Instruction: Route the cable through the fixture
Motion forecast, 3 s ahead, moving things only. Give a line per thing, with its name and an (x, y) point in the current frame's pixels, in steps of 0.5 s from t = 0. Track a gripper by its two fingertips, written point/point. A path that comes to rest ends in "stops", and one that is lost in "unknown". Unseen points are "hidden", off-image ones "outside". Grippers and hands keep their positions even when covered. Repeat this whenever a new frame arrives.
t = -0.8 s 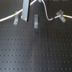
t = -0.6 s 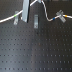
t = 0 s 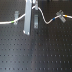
white cable with colored bands: (36, 16) (35, 17) (35, 17) (35, 18) (35, 18) (35, 18) (36, 18)
robot gripper: (36, 8)/(37, 10) (33, 9)/(33, 11) (33, 11)/(33, 12) (33, 12)/(33, 14) (31, 15)/(31, 16) (31, 16)/(31, 18) (30, 17)/(30, 19)

